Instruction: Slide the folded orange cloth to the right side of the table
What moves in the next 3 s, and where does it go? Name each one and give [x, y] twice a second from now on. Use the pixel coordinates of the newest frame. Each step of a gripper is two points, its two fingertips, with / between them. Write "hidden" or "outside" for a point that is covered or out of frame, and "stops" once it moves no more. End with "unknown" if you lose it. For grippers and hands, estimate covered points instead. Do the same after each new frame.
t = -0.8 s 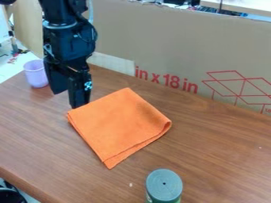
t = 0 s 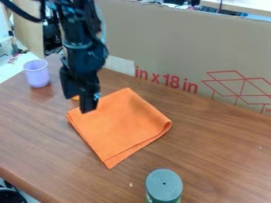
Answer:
folded orange cloth: [119, 124] [119, 124] [122, 122] [157, 124] [203, 138] [221, 146] [219, 146]
black robot gripper: [69, 98]/[86, 112] [84, 113]/[100, 128] [97, 121]/[113, 135] [130, 123]/[149, 136] [174, 135]/[197, 151] [181, 126]/[209, 138] [151, 91]/[180, 98]

